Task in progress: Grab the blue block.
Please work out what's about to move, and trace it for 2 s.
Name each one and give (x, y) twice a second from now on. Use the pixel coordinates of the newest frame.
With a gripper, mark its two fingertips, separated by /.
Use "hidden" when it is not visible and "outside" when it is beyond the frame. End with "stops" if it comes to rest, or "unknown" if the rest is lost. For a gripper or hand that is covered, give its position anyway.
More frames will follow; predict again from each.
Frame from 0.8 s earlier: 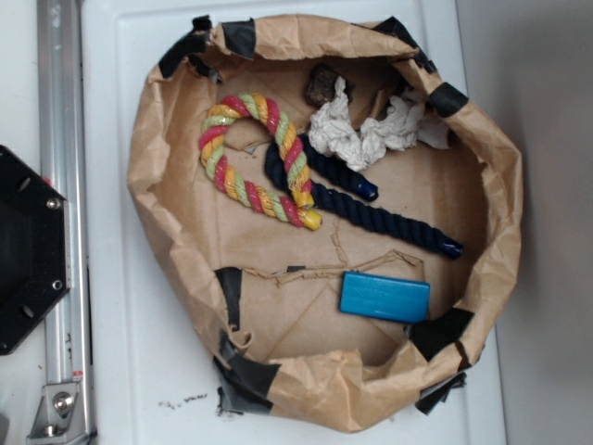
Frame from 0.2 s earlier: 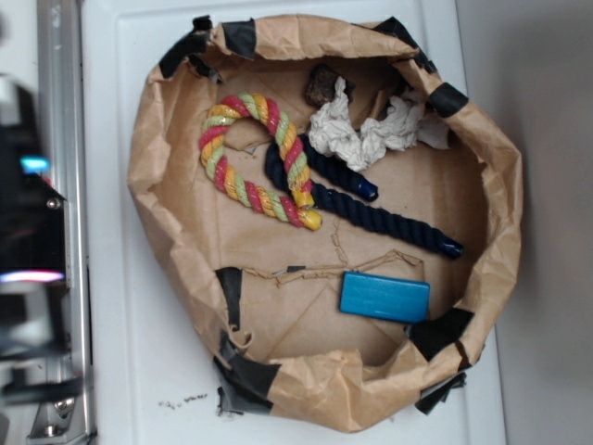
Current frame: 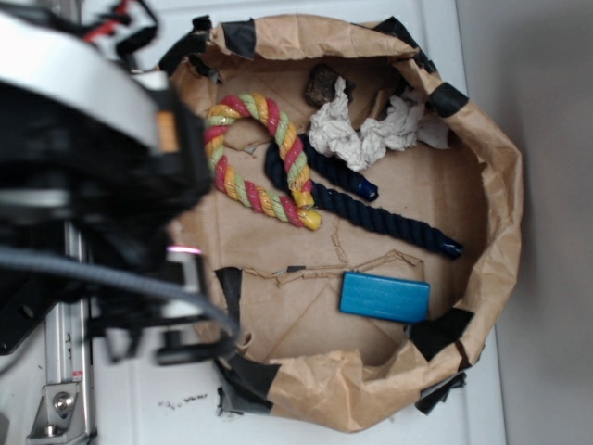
black robot gripper: (185, 144)/(185, 250) (298, 161)/(295, 265) (374, 209)/(366, 302) (385, 261)/(377, 324) (364, 245)/(357, 290)

